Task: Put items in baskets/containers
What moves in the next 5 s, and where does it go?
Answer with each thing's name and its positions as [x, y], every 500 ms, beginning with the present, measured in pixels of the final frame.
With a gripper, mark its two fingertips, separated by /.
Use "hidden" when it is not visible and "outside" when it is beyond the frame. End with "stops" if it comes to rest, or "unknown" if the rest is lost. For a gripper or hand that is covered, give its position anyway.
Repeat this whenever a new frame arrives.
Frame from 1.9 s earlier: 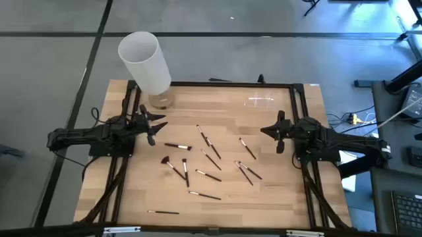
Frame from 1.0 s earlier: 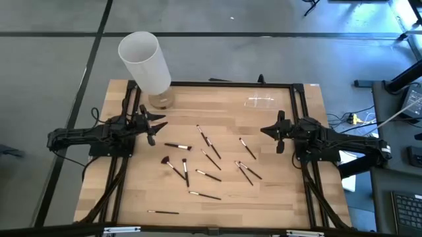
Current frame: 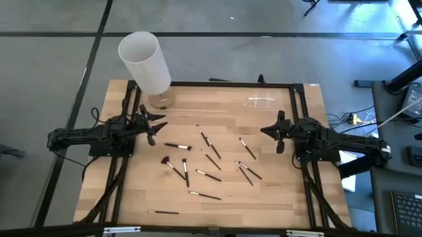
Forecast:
robot's left gripper: [166, 116]/[168, 122] [166, 116]/[168, 122] [166, 116]/[168, 122] [165, 113]/[167, 119] [160, 106]/[163, 113] [151, 100]/[154, 106] [153, 98]/[157, 103] [160, 102]/[163, 107] stops
robot's right gripper: [260, 132]/[260, 131] [260, 132]/[260, 131] [260, 134]/[260, 133] [260, 132]/[260, 131] [258, 128]/[258, 127] [253, 128]/[253, 128] [244, 136]/[246, 134] [242, 140]/[244, 137] [243, 143]/[246, 139] [243, 145]/[246, 141] [246, 145]/[247, 144]

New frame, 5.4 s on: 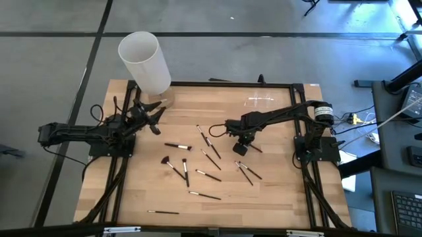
small black makeup brush: [252, 146] hidden hidden hidden hidden hidden [249, 95] stops
small black makeup brush: [214, 148] [214, 148] [214, 148] [214, 148] [214, 148] [214, 148] [214, 148] [214, 148] [214, 148] [215, 147] [226, 148]
robot's left gripper: [162, 102]/[165, 107] [158, 98]/[162, 102] [154, 92]/[159, 97] stops
robot's right gripper: [244, 144]/[244, 143] [243, 103]/[244, 102] [249, 81]/[250, 80] [246, 87]/[247, 86] [247, 89]/[249, 87] [236, 84]/[239, 82] [209, 111]/[212, 109] [199, 128]/[201, 126] [198, 130]/[201, 125] [200, 133]/[202, 130] [199, 132]/[199, 132]

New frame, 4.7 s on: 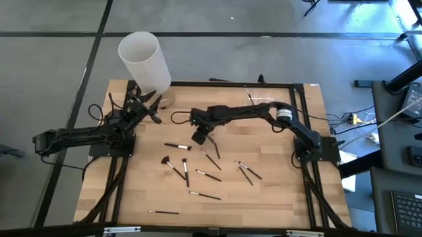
small black makeup brush: [206, 135] [205, 132] [205, 126] [205, 126] [205, 126] [206, 126] [216, 126] [218, 127] [221, 111] [237, 99] hidden
small black makeup brush: [216, 147] [232, 149] [241, 152] stops
robot's right gripper: [201, 133]/[202, 131] [199, 131]/[199, 130] [213, 112]/[213, 112] [213, 114]/[214, 113] [203, 120]/[206, 117] [204, 125]/[206, 122] [213, 127]/[214, 126] [214, 128]/[215, 127] [214, 110]/[214, 109] [236, 87]/[236, 86] [247, 84]/[248, 83]

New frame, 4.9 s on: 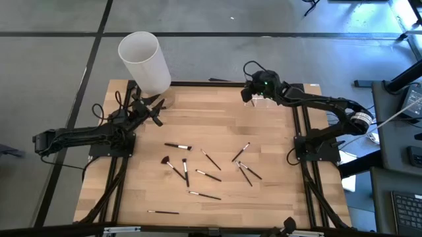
robot's left gripper: [160, 95]/[165, 99] [161, 95]/[165, 100] [161, 95]/[165, 100] [163, 97]/[167, 101] [170, 98]/[174, 102] [185, 121]/[187, 126] [182, 135]/[184, 140] [178, 140]/[180, 145] stops
robot's right gripper: [246, 83]/[247, 82] [249, 85]/[251, 84] [243, 88]/[247, 85] [222, 114]/[225, 110] [214, 131]/[215, 127] [199, 145]/[200, 141] [194, 170]/[195, 166] [198, 174]/[200, 170] [201, 174]/[203, 170] [210, 173]/[211, 172] [210, 174]/[210, 173]

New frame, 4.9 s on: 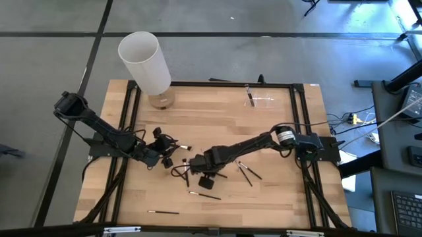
small black makeup brush: [214, 173] [216, 169] [216, 167] [216, 166] [217, 166] [218, 168] [216, 156] hidden [248, 96] hidden hidden
robot's right gripper: [210, 174]/[210, 173] [211, 158]/[211, 158] [214, 158]/[214, 158] [214, 168]/[214, 166] [211, 170]/[211, 166] [216, 170]/[216, 170] [217, 153]/[217, 152] [238, 92]/[239, 91] [244, 78]/[245, 78] [246, 86]/[247, 85] [248, 86]/[249, 85]

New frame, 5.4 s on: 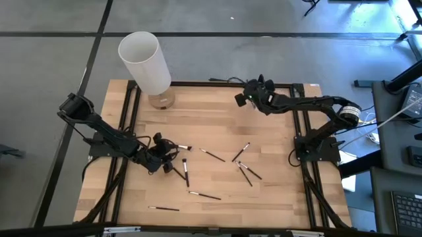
fan makeup brush: [173, 168] [173, 168] [173, 168] [173, 168] [173, 168] [173, 168] [173, 168] [176, 167] [180, 165] [184, 165] [185, 163]
robot's left gripper: [178, 147]/[180, 152] [178, 147]/[180, 152] [178, 147]/[180, 151] [177, 140]/[180, 145] [177, 139]/[180, 143] [174, 136]/[177, 140] [172, 138]/[174, 142] [170, 138]/[173, 143] [170, 138]/[173, 143] [170, 139]/[173, 143] [171, 142]/[173, 147]
robot's right gripper: [249, 86]/[250, 86] [247, 90]/[251, 88] [233, 92]/[239, 88] [214, 125]/[219, 120] [203, 150]/[207, 144] [181, 164]/[183, 158] [167, 168]/[168, 162] [173, 170]/[174, 164] [182, 170]/[182, 166] [185, 167]/[185, 166] [187, 163]/[187, 162]

